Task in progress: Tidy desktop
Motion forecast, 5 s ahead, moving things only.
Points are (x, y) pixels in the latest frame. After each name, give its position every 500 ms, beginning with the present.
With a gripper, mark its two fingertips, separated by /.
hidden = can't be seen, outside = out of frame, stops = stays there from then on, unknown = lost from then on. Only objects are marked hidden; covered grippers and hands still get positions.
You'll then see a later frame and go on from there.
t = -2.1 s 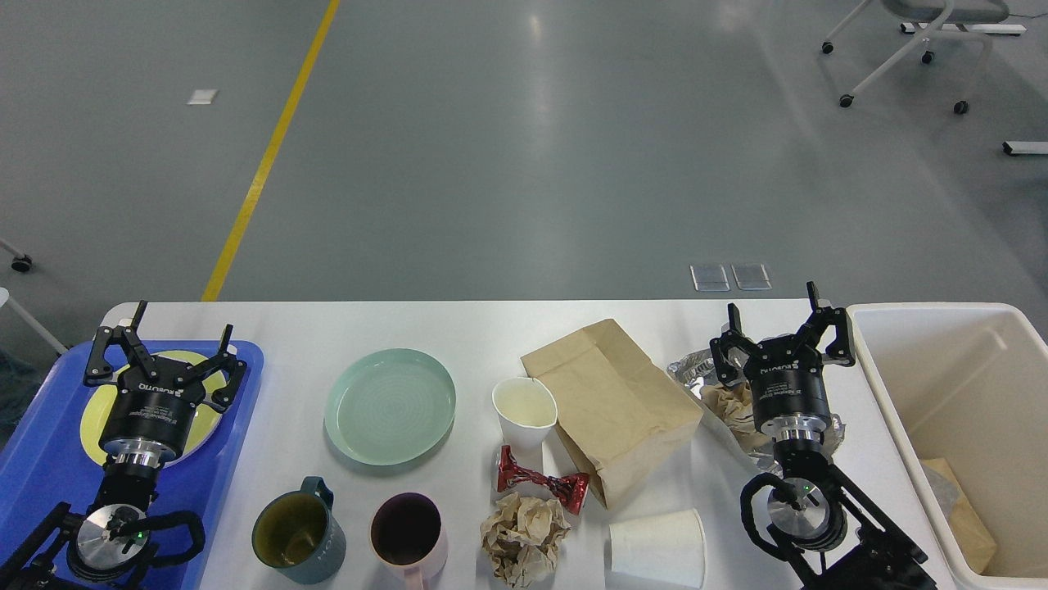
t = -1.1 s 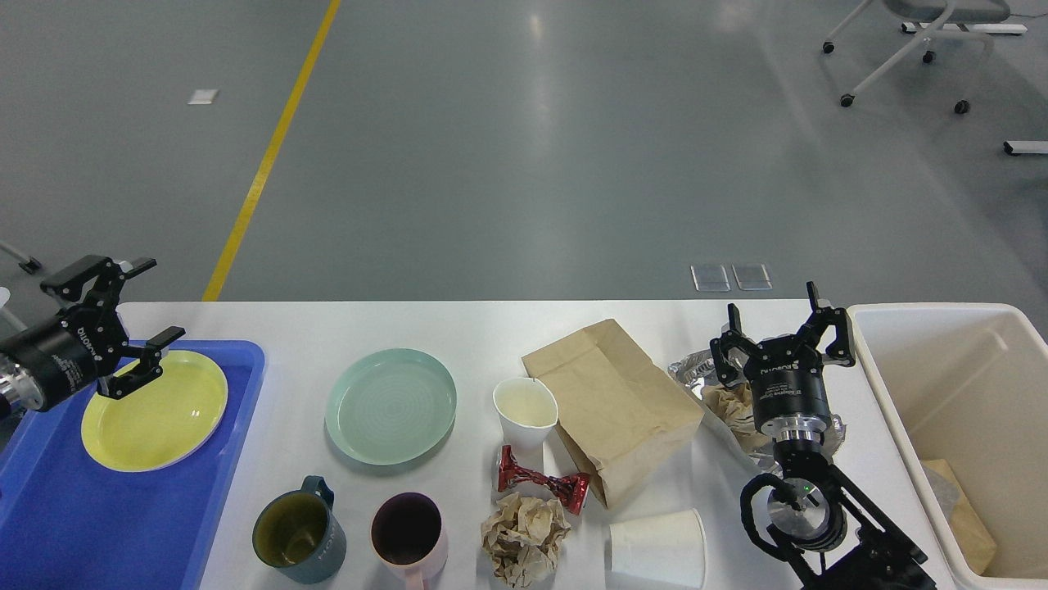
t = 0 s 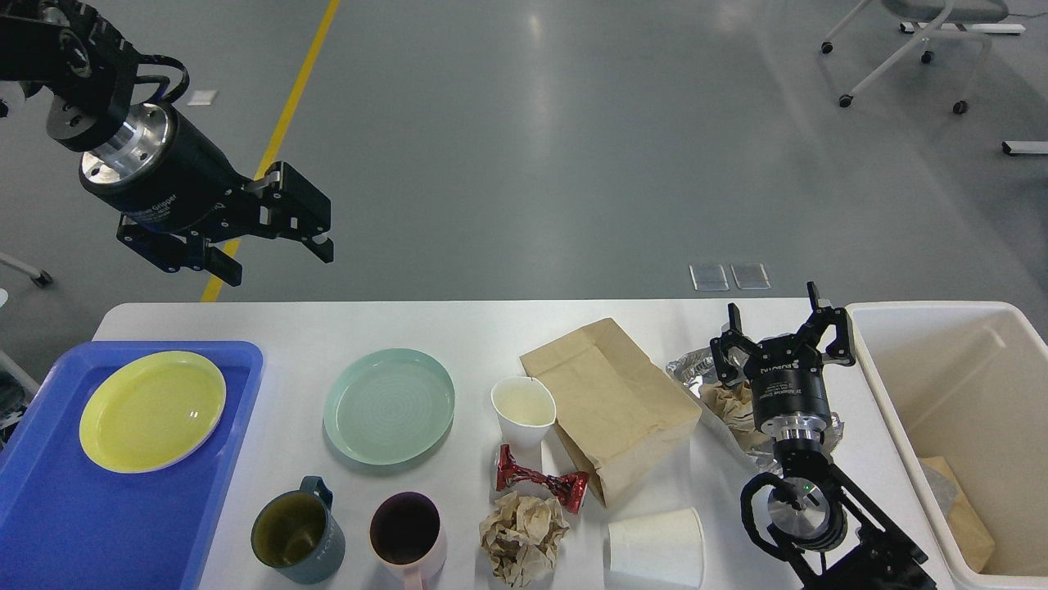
dark teal mug: (300, 533) (300, 533) (300, 533) (300, 533) (300, 533) (300, 533) (301, 532) (300, 524) (245, 476) (172, 415) (47, 454)
robot's left gripper: (313, 239)/(230, 260) (367, 311)/(261, 334) (330, 325)/(222, 339) (352, 453)/(274, 479) (330, 502)/(254, 532) (280, 518)/(206, 549) (275, 549)/(251, 561) (259, 547)/(259, 547) (220, 493)/(220, 493) (122, 432)/(122, 432) outside

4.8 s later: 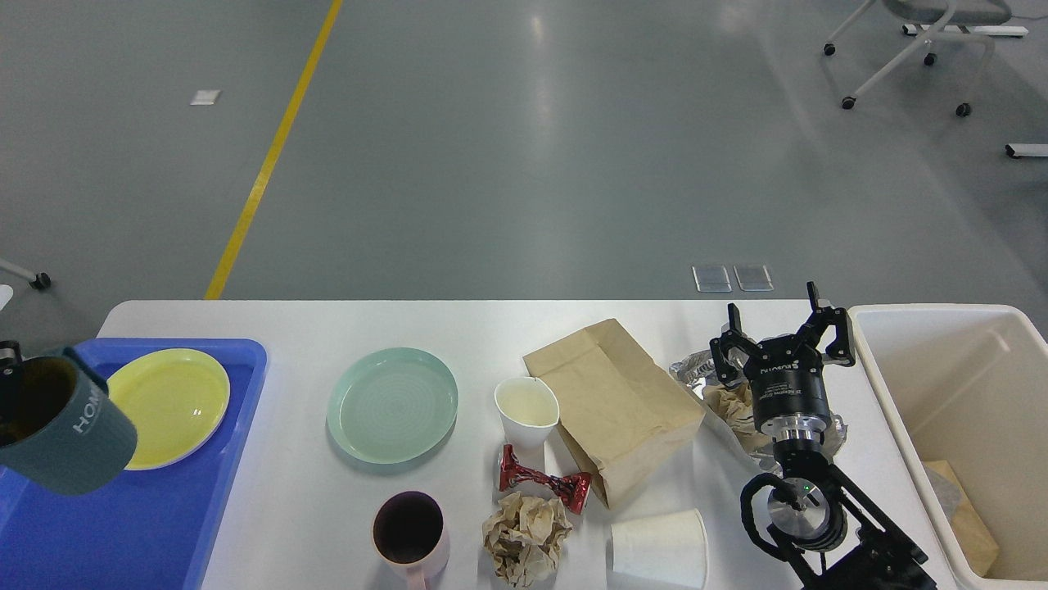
dark teal mug: (62, 423) (22, 506) (14, 528) (7, 549) (3, 560) stops
robot's left gripper: outside outside outside outside outside outside (108, 356)/outside (224, 291)/(96, 308) (300, 292)/(180, 301) (343, 378)/(249, 389) (388, 456)/(314, 470)

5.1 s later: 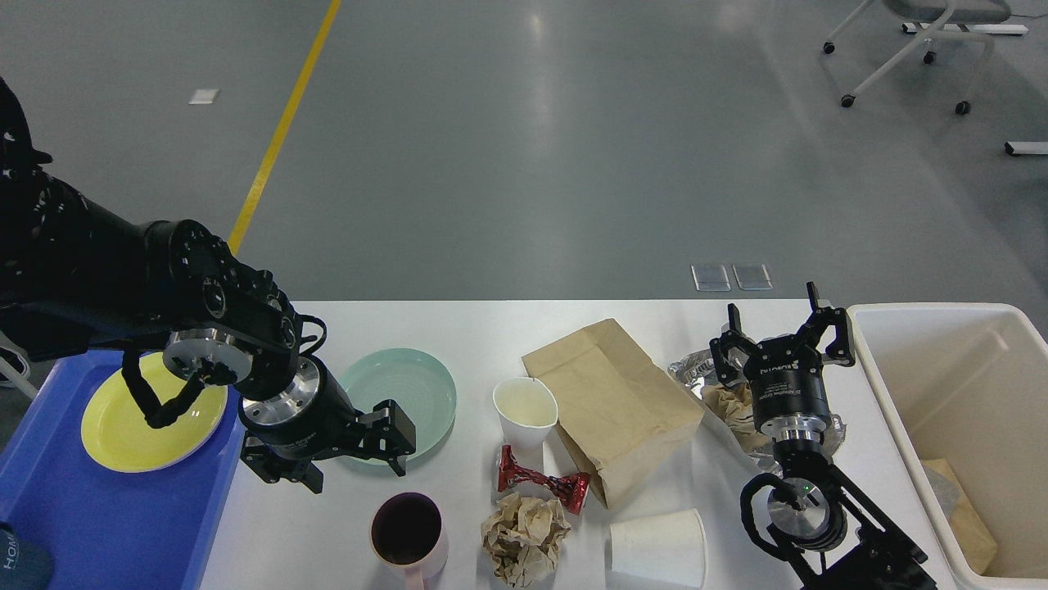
pink mug: (409, 539) (409, 539) (407, 542) (404, 545) (401, 546) (355, 476) (273, 391) (203, 351) (74, 433) (87, 517) (98, 520)
robot's left gripper: (394, 467)/(321, 482) (408, 529)/(339, 540) (399, 547)/(357, 553) (366, 549)/(354, 551) (366, 554)/(366, 554) (334, 499)/(334, 499) (221, 386)/(221, 386) (177, 350)/(177, 350) (21, 458)/(21, 458) (43, 536)/(43, 536) (59, 540)/(57, 540)

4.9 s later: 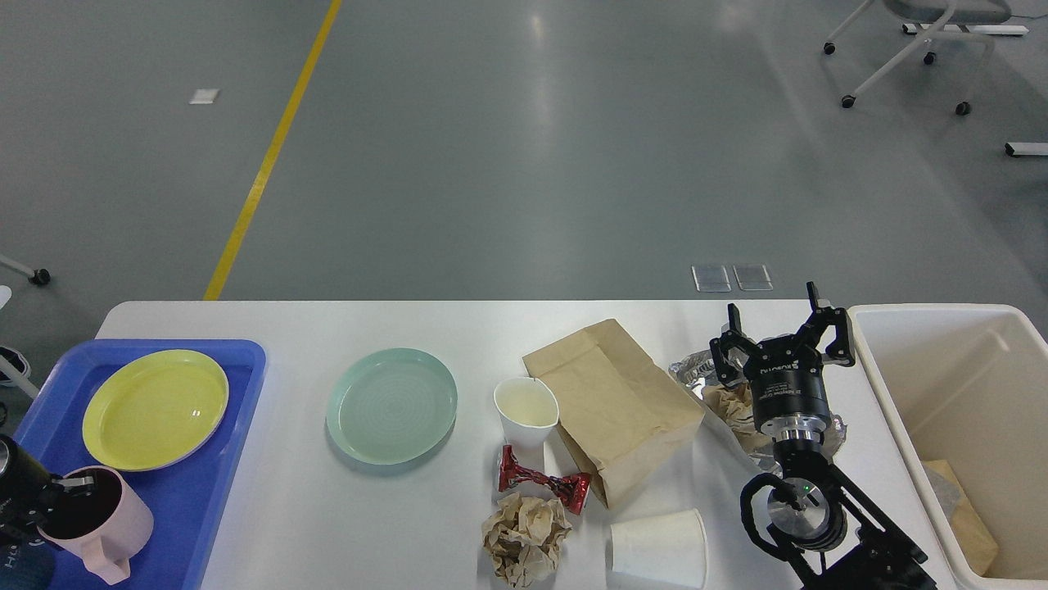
robot's left gripper: (56, 540)/(55, 540) (87, 523)/(35, 545) (83, 500)/outside (60, 409)/outside (226, 327)/(106, 350) (227, 288)/(107, 288) (248, 312)/(138, 316) (289, 334)/(199, 350) (309, 393)/(238, 428) (310, 405)/(257, 451) (341, 407)/(290, 444)

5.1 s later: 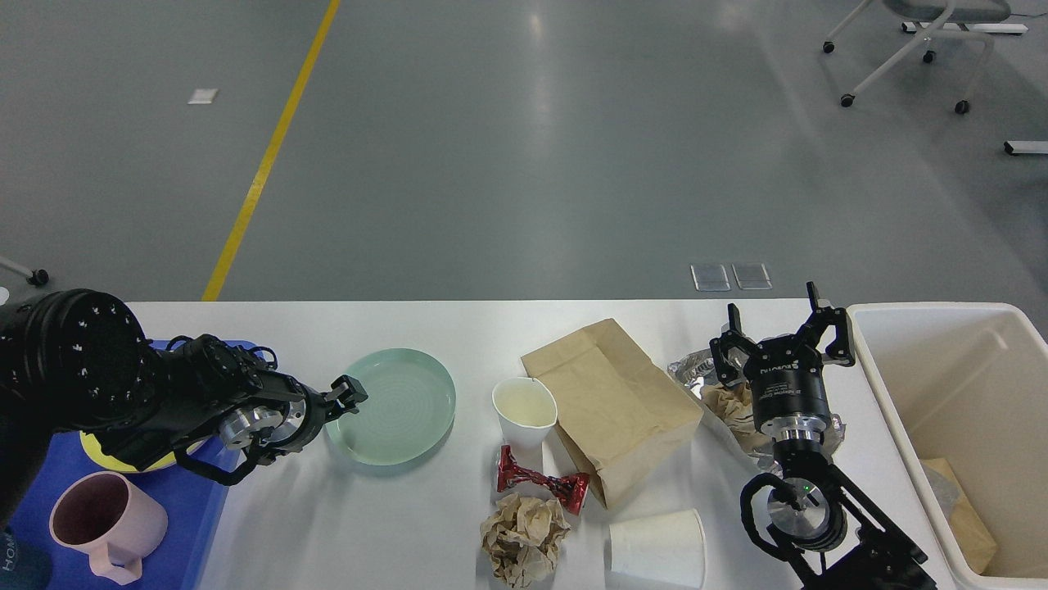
pale green plate: (391, 406) (391, 406) (393, 406) (395, 405) (406, 406) (399, 391) (375, 345) (299, 339) (192, 376) (93, 409) (117, 406)
robot's left gripper: (342, 406)/(292, 440) (336, 412)/(305, 434) (337, 424)/(319, 437) (336, 433)/(333, 435) (342, 432)/(342, 432) (336, 415)/(336, 415) (287, 362)/(287, 362) (225, 324)/(225, 324) (21, 381)/(21, 381) (23, 467)/(23, 467) (66, 454)/(66, 454)

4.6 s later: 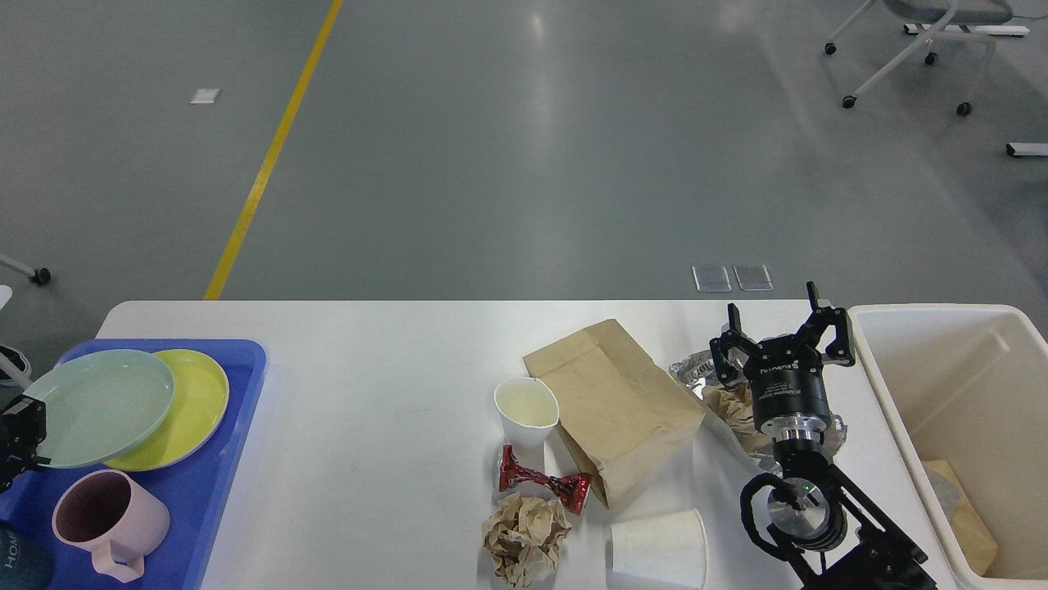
pale green plate: (97, 408) (122, 405) (144, 404) (154, 408) stops
robot's left gripper: (29, 463)/(29, 463) (73, 454)/(73, 454) (77, 425)/(40, 473) (69, 398)/(19, 459) (24, 330)/outside (50, 253)/(7, 323) (23, 112)/(62, 194) (18, 96)/(109, 141) (47, 180)/(136, 202) (123, 253)/(200, 273) (162, 265)/(233, 295)

